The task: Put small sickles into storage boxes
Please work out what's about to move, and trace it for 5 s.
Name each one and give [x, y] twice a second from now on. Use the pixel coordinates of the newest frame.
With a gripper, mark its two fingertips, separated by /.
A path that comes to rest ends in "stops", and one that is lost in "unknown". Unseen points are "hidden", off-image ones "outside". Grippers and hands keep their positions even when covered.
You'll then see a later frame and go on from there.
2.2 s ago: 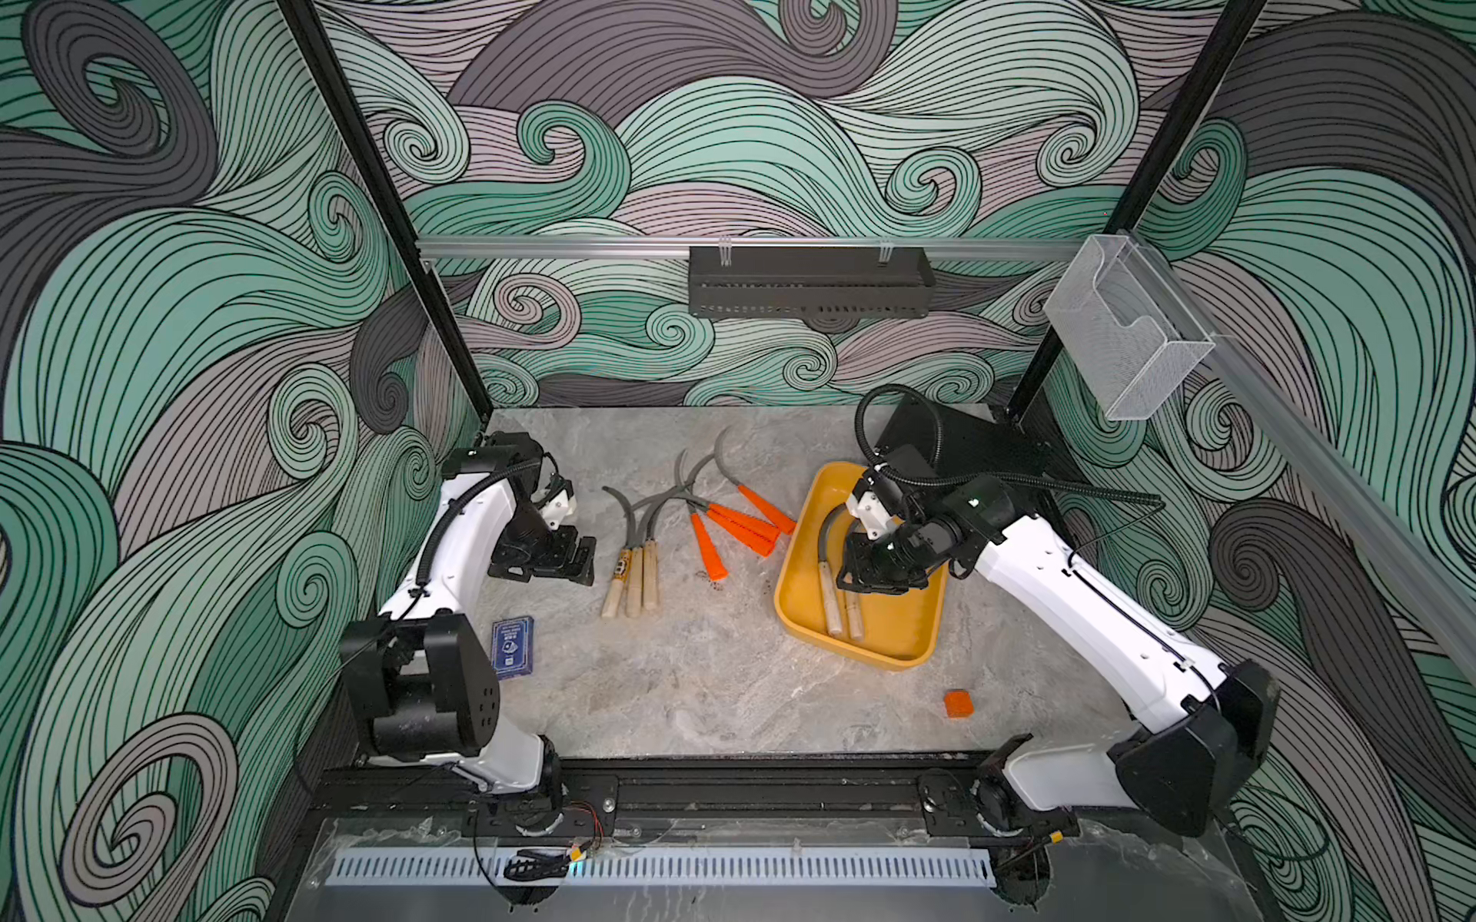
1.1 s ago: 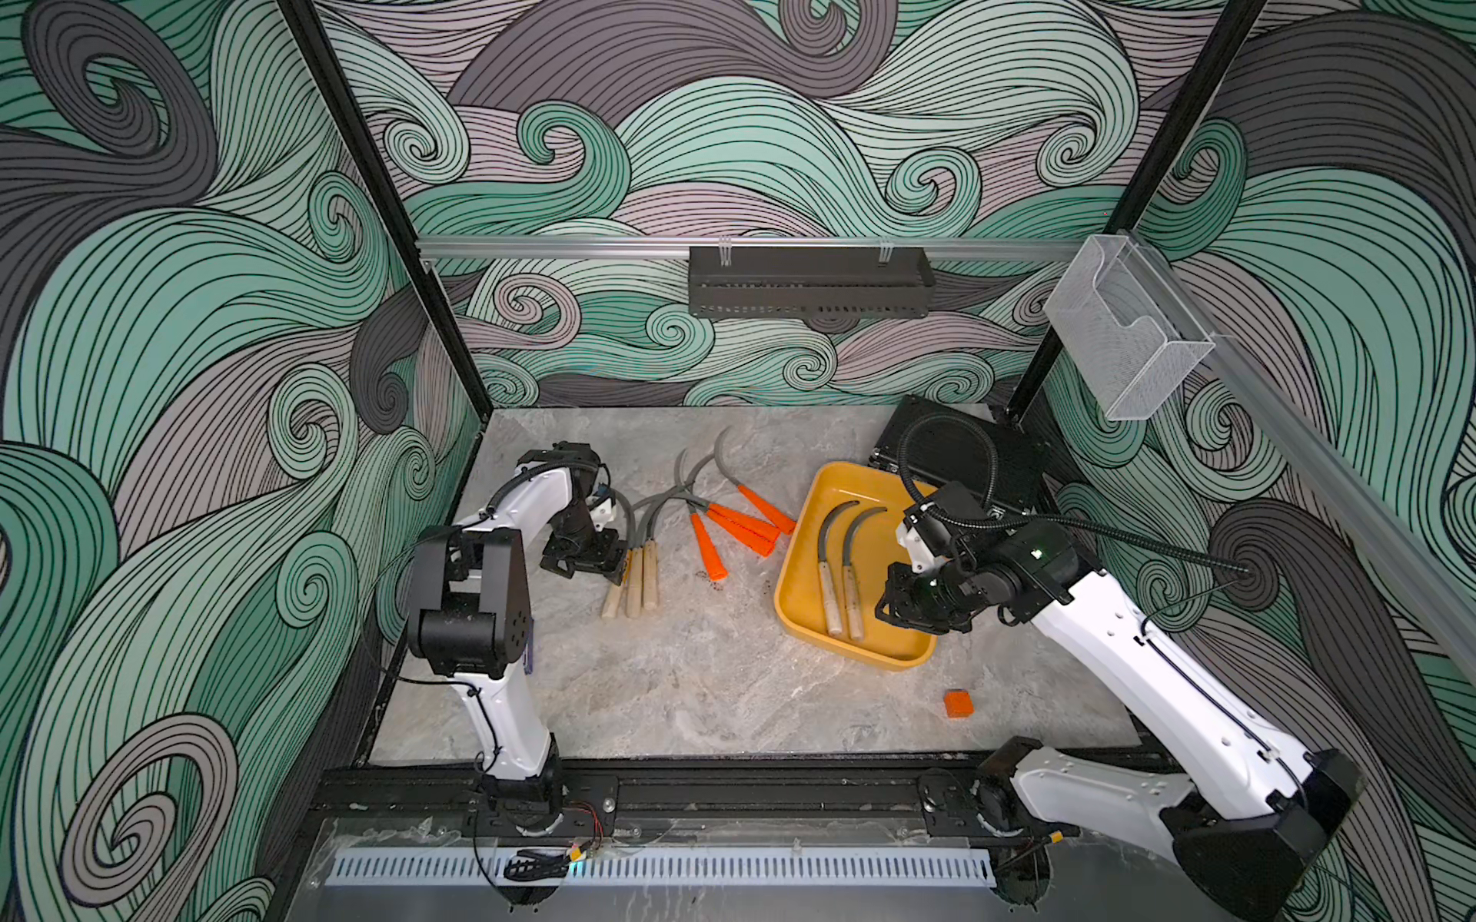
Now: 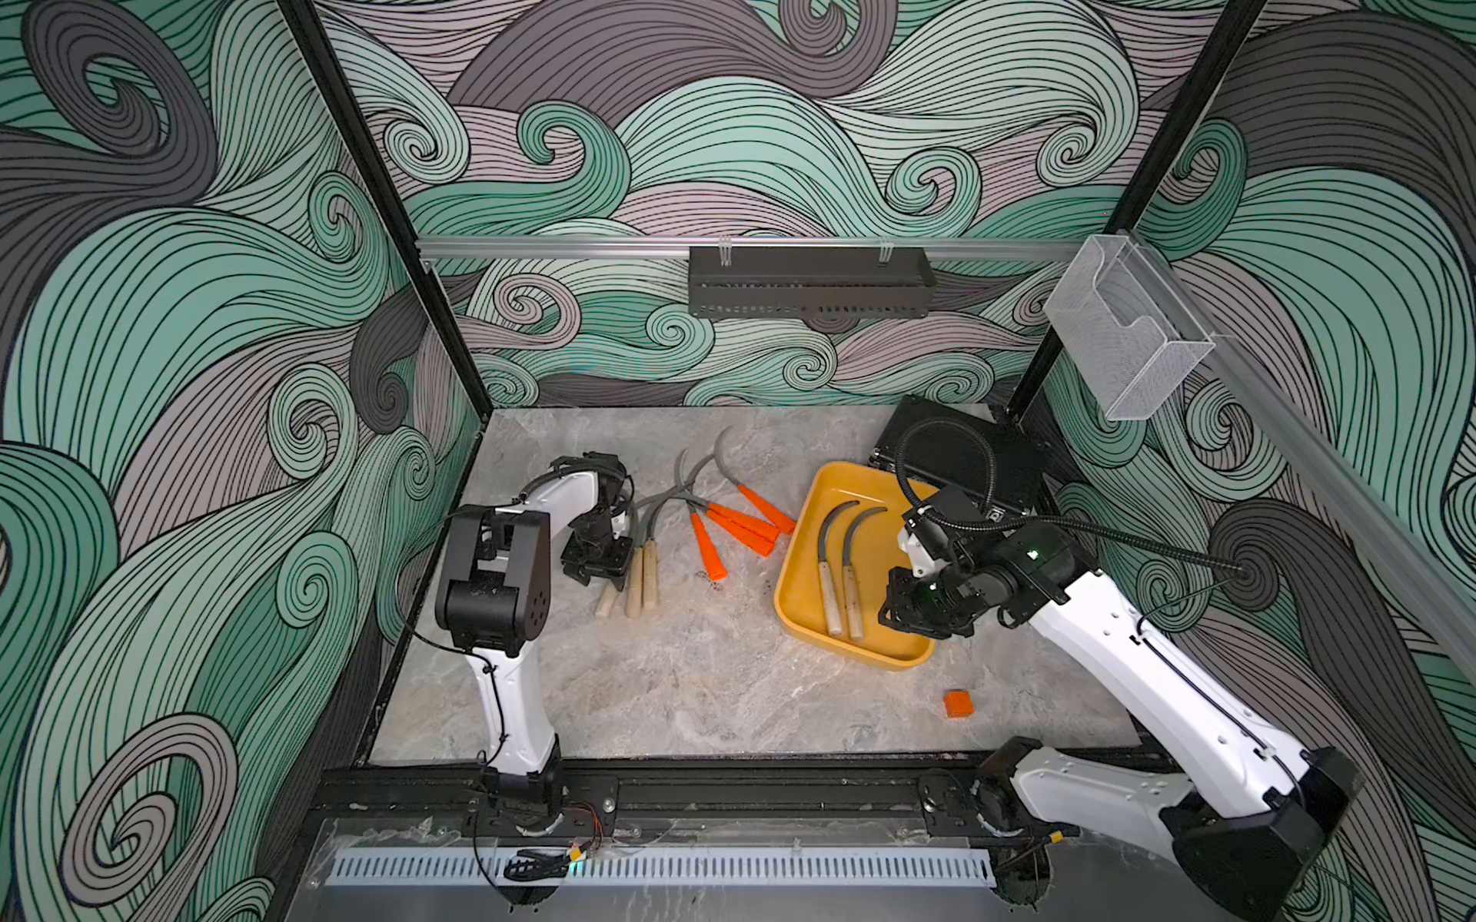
wooden-handled sickle with yellow label: [618, 553] [616, 553] [616, 553] [616, 553] [619, 523] [636, 476] [670, 441] [689, 425] [693, 413] stops
robot's left gripper: [588, 583]/[621, 589] [593, 586]/[620, 592] [599, 589]/[617, 593] [601, 589]/[614, 592] [605, 558]/[618, 560] [617, 518]/[630, 521] [660, 486]/[671, 487] [688, 472]/[694, 471] [695, 458]/[699, 456] [700, 450]/[702, 447] [706, 450]/[708, 447]
robot's right gripper: [880, 619]/[895, 623] [879, 620]/[895, 623] [884, 624]/[900, 627] [886, 624]/[901, 627] [878, 619]/[894, 622] [843, 577]/[860, 582] [782, 502]/[796, 511] [734, 430]/[745, 444] [703, 409]/[714, 423] [703, 403]/[712, 416] [697, 398]/[707, 409]

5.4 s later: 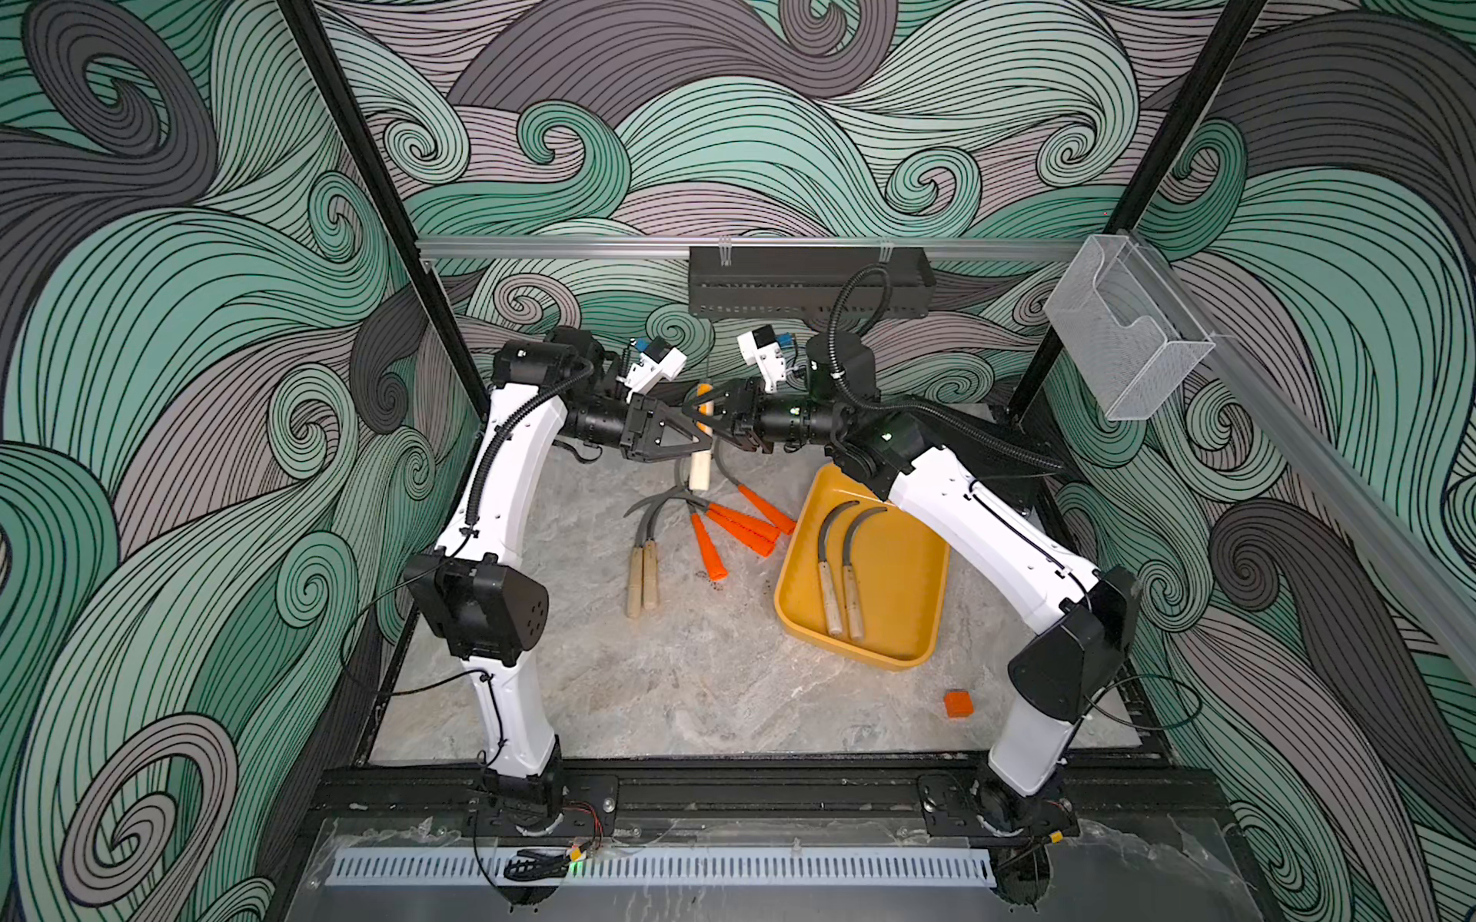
wooden-handled sickle with yellow label: [703, 403] [703, 401] [697, 396] [712, 405] [765, 449] [818, 492] [858, 532] [874, 558] [878, 577] stops
robot's left gripper: [710, 448]/[711, 445] [710, 446]/[712, 443] [707, 455]/[715, 448] [695, 454]/[711, 450] [676, 446]/[699, 451] [554, 426]/[604, 428] [482, 441]/[549, 438] [471, 459]/[541, 454] [469, 467]/[539, 463] stops
robot's right gripper: [684, 407]/[694, 417] [683, 404]/[689, 410] [677, 394]/[683, 399] [688, 402]/[695, 407] [731, 402]/[739, 407] [807, 484]/[817, 488] [840, 541]/[852, 543] [864, 572]/[877, 572] [868, 591]/[880, 592] stops

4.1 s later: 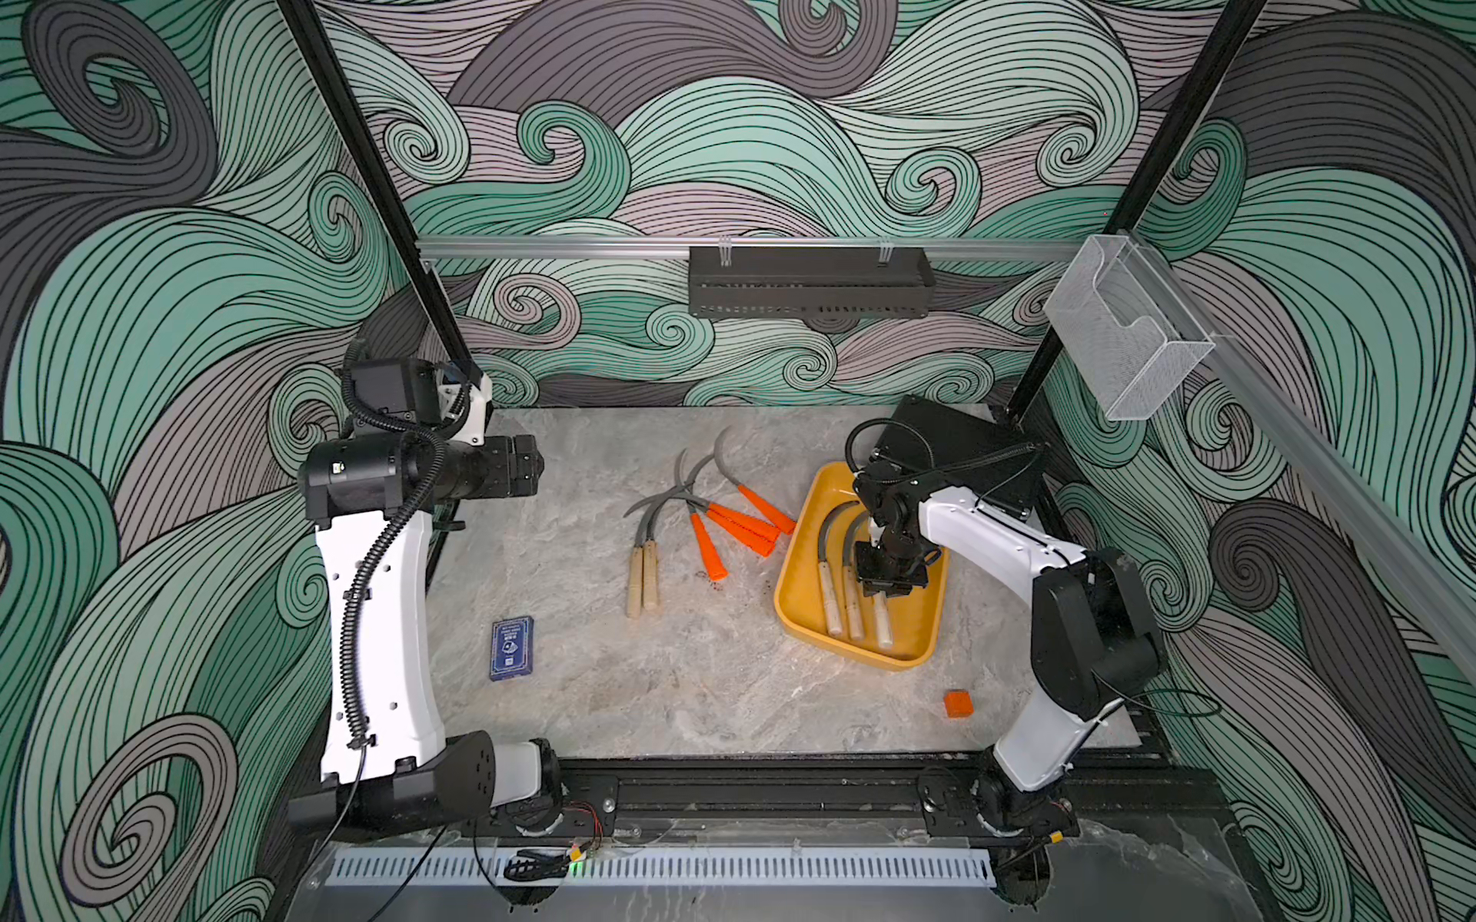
robot's left gripper: [469, 468]/[539, 464] [469, 471]/[539, 466] [472, 479]/[540, 474] [471, 483]/[540, 478] [470, 483]/[540, 478] [468, 480]/[542, 475] [438, 498]/[513, 482] [404, 510]/[478, 484] [408, 508]/[483, 486] stops
robot's right gripper: [868, 594]/[881, 595] [869, 595]/[881, 596] [870, 594]/[883, 595] [869, 600]/[887, 601] [873, 590]/[893, 592] [877, 561]/[894, 563] [847, 546]/[862, 547] [775, 548]/[789, 546] [711, 571]/[725, 568] [687, 590]/[701, 586] [673, 599]/[687, 595]

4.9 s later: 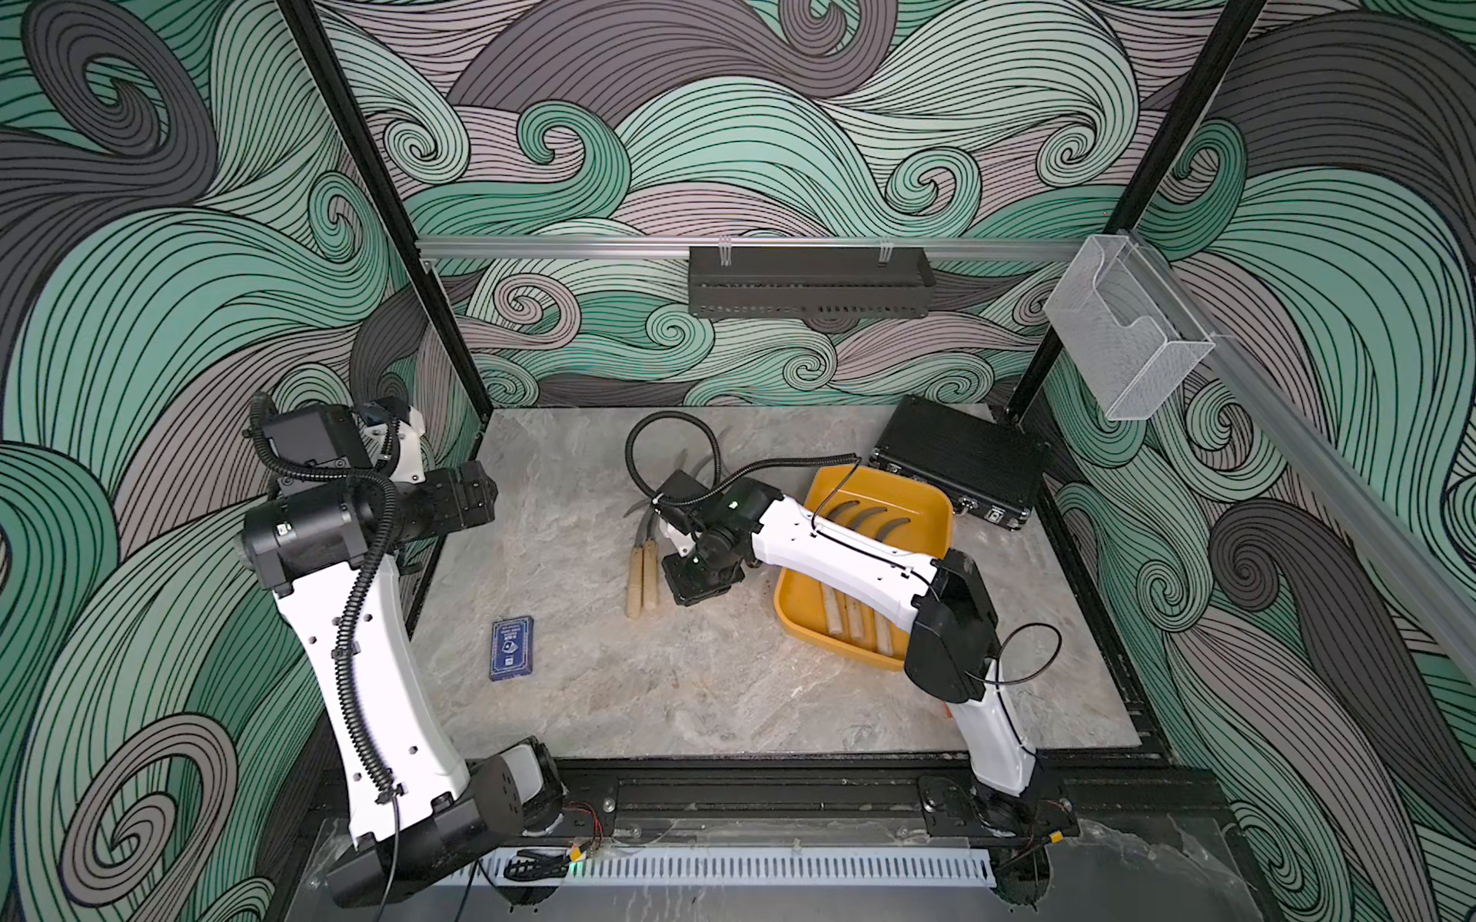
robot's right gripper: [677, 601]/[691, 596] [644, 592]/[660, 587] [626, 604]/[643, 597] [628, 607]/[645, 599] [653, 592]/[670, 585] [653, 590]/[671, 583] [639, 584]/[658, 578] [643, 593]/[662, 587] [647, 595]/[666, 589] [665, 598]/[683, 591] [668, 598]/[684, 592]

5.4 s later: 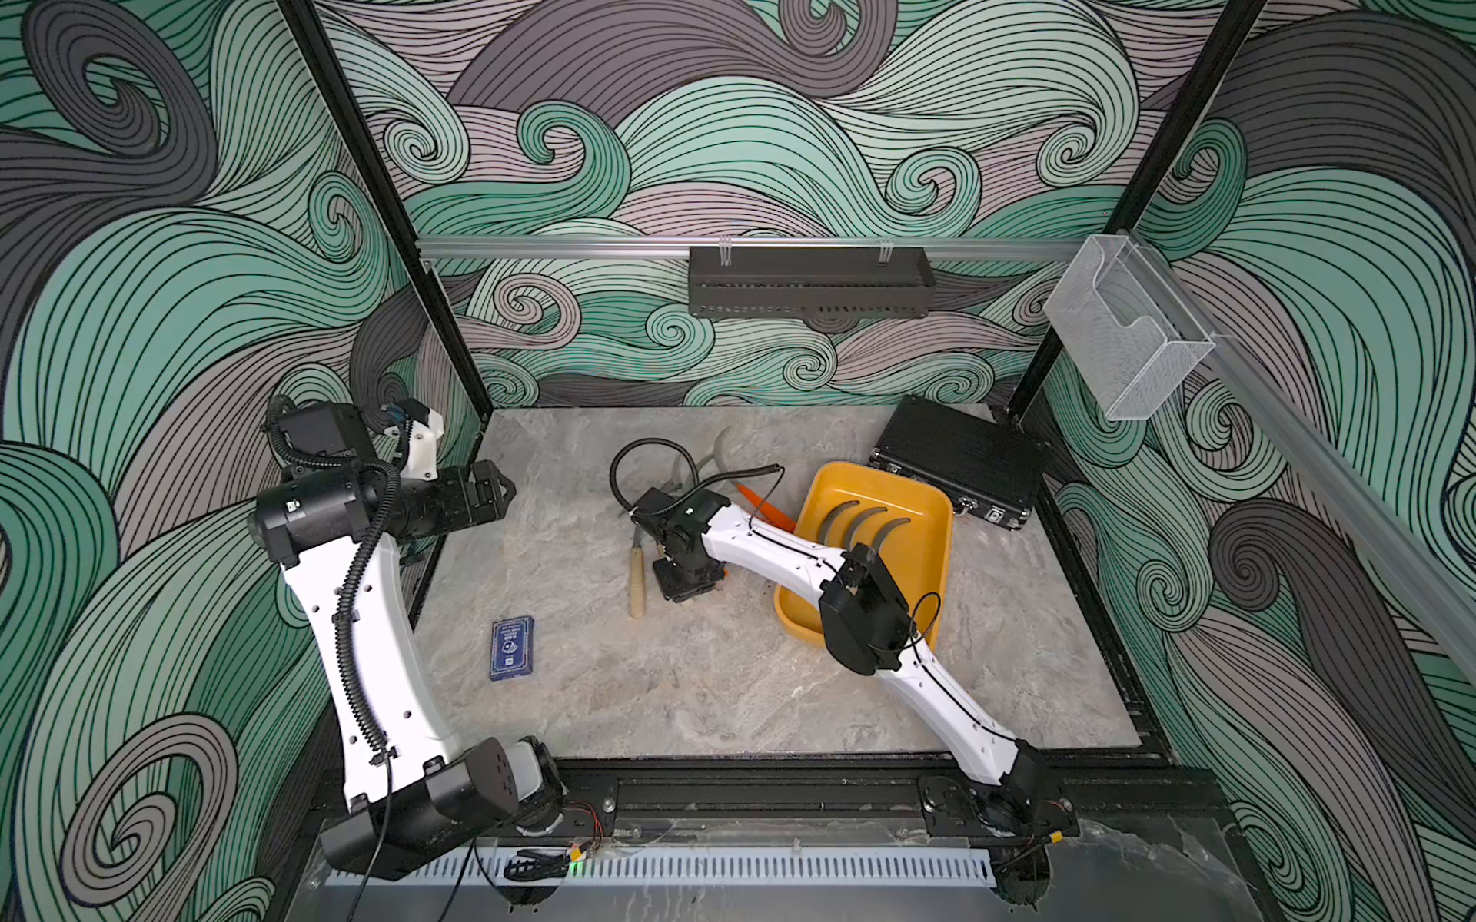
wooden-handled sickle: hidden hidden [674, 550] [675, 555] [671, 552] [669, 546] [687, 528] [761, 528] [822, 537] [865, 546] [856, 552]
robot's left gripper: [444, 508]/[511, 489] [450, 505]/[515, 486] [454, 504]/[518, 483] [454, 501]/[517, 480] [451, 496]/[515, 475] [448, 491]/[513, 471] [447, 485]/[512, 465] [450, 488]/[515, 470] [478, 498]/[537, 482] [471, 485]/[537, 479] [480, 493]/[545, 489]
robot's right gripper: [680, 597]/[692, 593] [691, 601]/[703, 596] [693, 604]/[705, 599] [699, 617]/[710, 613] [697, 617]/[709, 613] [695, 603]/[707, 599] [711, 590]/[723, 585] [783, 600]/[796, 596] [858, 621]/[871, 621] [872, 617]/[885, 619] [853, 596]/[867, 598]

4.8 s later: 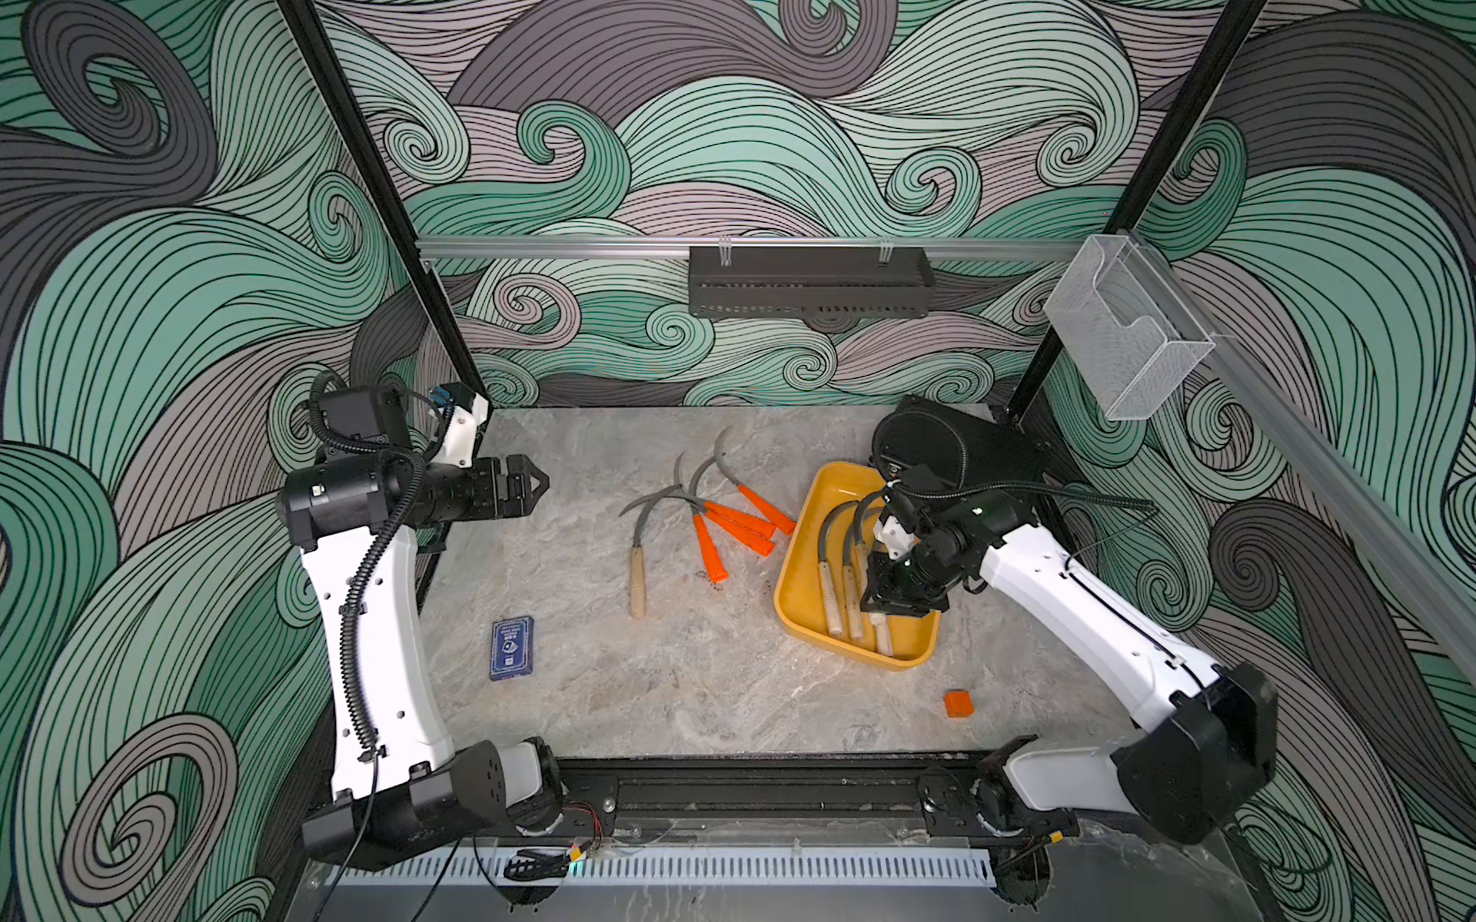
wooden-handled sickle: [865, 551] [848, 554] [842, 562] stops
robot's left gripper: [481, 487]/[545, 482] [478, 496]/[545, 493] [478, 507]/[545, 502] [479, 509]/[545, 505] [479, 509]/[545, 505] [477, 498]/[544, 493] [465, 488]/[535, 484] [460, 501]/[532, 497] [455, 513]/[527, 500] [449, 503]/[519, 484] [449, 501]/[520, 482]
robot's right gripper: [865, 608]/[878, 610] [841, 592]/[854, 594] [839, 590]/[851, 591] [840, 597]/[853, 598] [837, 597]/[855, 598] [814, 588]/[834, 592] [772, 597]/[818, 605] [729, 585]/[760, 579] [705, 572]/[736, 564] [647, 609]/[684, 591] [631, 614]/[668, 595]

